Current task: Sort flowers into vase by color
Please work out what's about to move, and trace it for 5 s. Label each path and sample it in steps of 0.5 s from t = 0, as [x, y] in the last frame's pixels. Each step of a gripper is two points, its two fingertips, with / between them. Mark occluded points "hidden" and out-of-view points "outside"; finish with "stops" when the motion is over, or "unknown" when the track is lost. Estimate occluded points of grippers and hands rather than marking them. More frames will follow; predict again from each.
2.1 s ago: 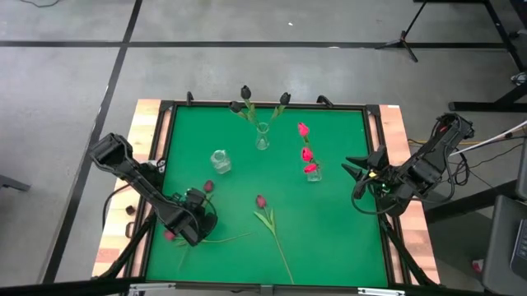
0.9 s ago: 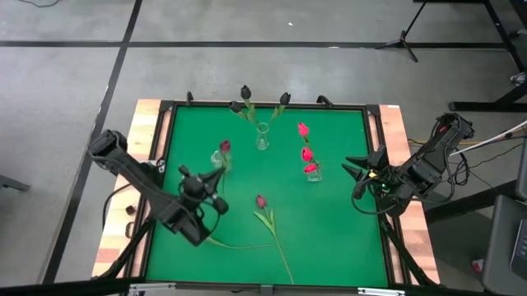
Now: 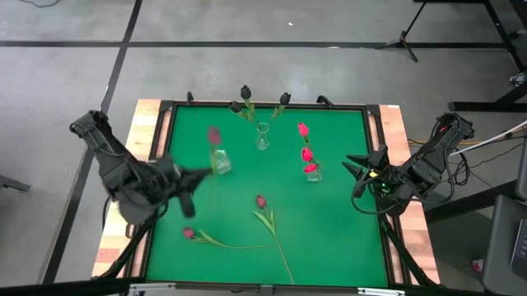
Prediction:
purple tulip: [214, 159] [225, 165] [197, 132] [187, 118] [191, 117] [193, 116] [194, 117] [196, 119] [202, 121] [196, 118] [197, 116]
robot's left gripper: [210, 167]/[210, 167] [221, 173]/[221, 173] [192, 131]/[192, 131] [189, 123]/[189, 123] [193, 122]/[193, 122] [194, 123]/[194, 123] [195, 123]/[195, 123] [199, 126]/[199, 126] [204, 130]/[204, 130] [198, 125]/[198, 125] [199, 122]/[199, 122]

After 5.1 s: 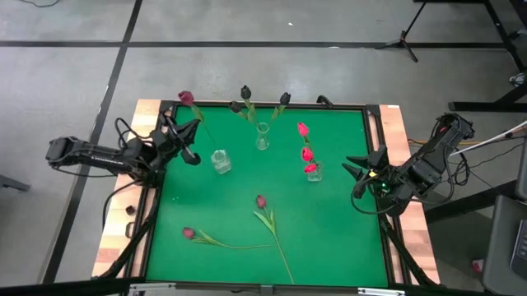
purple tulip: [198, 115] [203, 122] [209, 130] [217, 133] [220, 130] stops
robot's left gripper: [199, 120]/[199, 120] [204, 128]/[204, 128] [209, 135]/[209, 135] [212, 137]/[214, 142] [217, 158]/[217, 165] [212, 183]/[209, 190] stops
robot's right gripper: [343, 165]/[347, 159] [343, 165]/[347, 159] [342, 165]/[347, 159] [342, 168]/[346, 162] [341, 170]/[345, 165] [334, 183]/[337, 177] [302, 210]/[306, 204] [283, 218]/[286, 212] [273, 217]/[278, 206] [265, 219]/[272, 207] [266, 218]/[273, 206]

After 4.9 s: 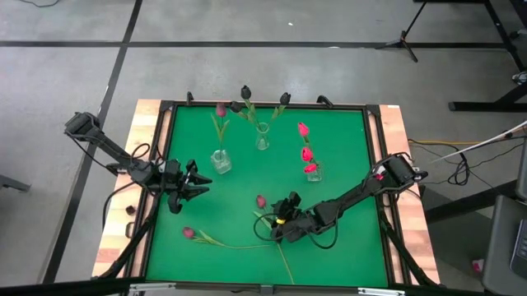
purple tulip: [271, 228] [272, 228] [271, 226] [267, 218] [259, 208] [249, 199] [236, 187] [234, 186] [233, 185] [233, 185] [234, 180]
robot's left gripper: [212, 183]/[209, 190] [211, 183]/[209, 190] [212, 180]/[210, 187] [212, 179]/[210, 186] [212, 172]/[211, 178] [217, 176]/[217, 181] [219, 180]/[218, 184] [225, 186]/[224, 192] [236, 189]/[235, 195] [238, 188]/[238, 193] [239, 187]/[239, 188]
robot's right gripper: [265, 218]/[271, 206] [266, 217]/[273, 206] [268, 213]/[270, 211] [268, 208]/[268, 208] [261, 197]/[261, 197] [248, 192]/[248, 192] [234, 184]/[234, 184] [231, 181]/[231, 181] [231, 183]/[231, 183] [230, 183]/[230, 183] [230, 188]/[230, 187]

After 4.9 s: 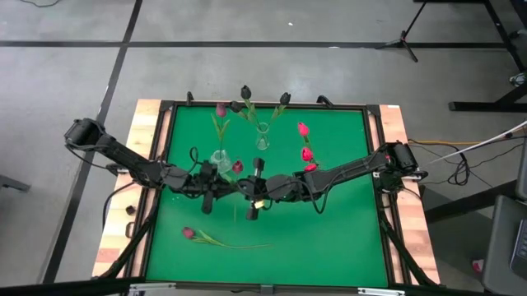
purple tulip: [235, 183] [231, 171] [212, 153] [197, 141] [187, 134] [188, 134] [195, 138] [205, 140] [211, 140] stops
robot's left gripper: [239, 188]/[239, 190] [237, 178]/[237, 179] [223, 159]/[223, 159] [206, 143]/[206, 144] [196, 135]/[197, 135] [197, 135]/[197, 135] [202, 141]/[202, 141] [211, 146]/[211, 146] [213, 144]/[213, 145] [213, 147]/[214, 150] [210, 146]/[213, 152]
robot's right gripper: [230, 187]/[230, 186] [231, 195]/[232, 188] [247, 200]/[249, 187] [288, 203]/[288, 189] [314, 198]/[315, 185] [327, 189]/[329, 175] [328, 187]/[330, 173] [339, 181]/[340, 167] [344, 179]/[344, 165] stops

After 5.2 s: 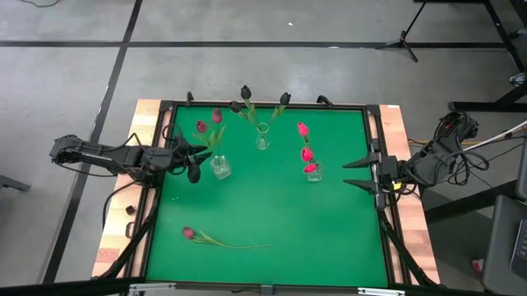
purple tulip: [208, 142] [214, 143] [217, 143] [220, 142] stops
robot's left gripper: [208, 148]/[212, 154] [202, 150]/[206, 156] [202, 181]/[202, 187] [200, 199]/[198, 206] [199, 201]/[197, 208] [201, 198]/[199, 205] [202, 191]/[201, 198] [203, 184]/[203, 191] [204, 179]/[204, 186] stops
robot's right gripper: [344, 181]/[343, 168] [345, 183]/[343, 170] [333, 205]/[331, 192] [308, 245]/[303, 231] [268, 258]/[266, 244] [231, 252]/[231, 239] [221, 248]/[221, 236] [221, 251]/[221, 236] [222, 250]/[222, 236] [226, 240]/[226, 234] [227, 235]/[227, 234]

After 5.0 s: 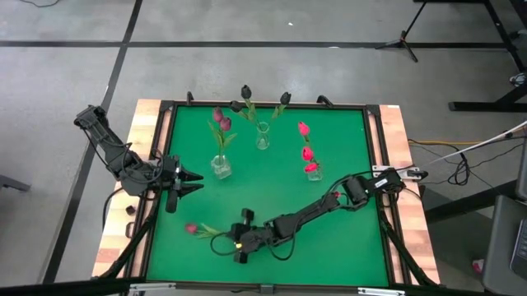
purple tulip: [217, 234] [226, 214] [250, 196] [286, 179] [287, 185] [279, 188] [271, 192] [264, 199] [257, 199] [248, 192] [244, 187]
robot's left gripper: [204, 179]/[204, 186] [204, 179]/[203, 186] [204, 179]/[203, 187] [204, 179]/[203, 187] [214, 190]/[214, 199] [230, 194]/[229, 203] [241, 198]/[240, 207] [245, 199]/[243, 208] [245, 198]/[242, 207] [246, 195]/[244, 204] [247, 192]/[246, 200]
robot's right gripper: [226, 235]/[227, 234] [230, 217]/[230, 216] [254, 200]/[254, 199] [297, 188]/[298, 187] [302, 192]/[303, 191] [289, 194]/[289, 193] [285, 202]/[285, 201] [278, 203]/[278, 202] [272, 204]/[272, 202] [259, 198]/[259, 197] [249, 200]/[249, 198]

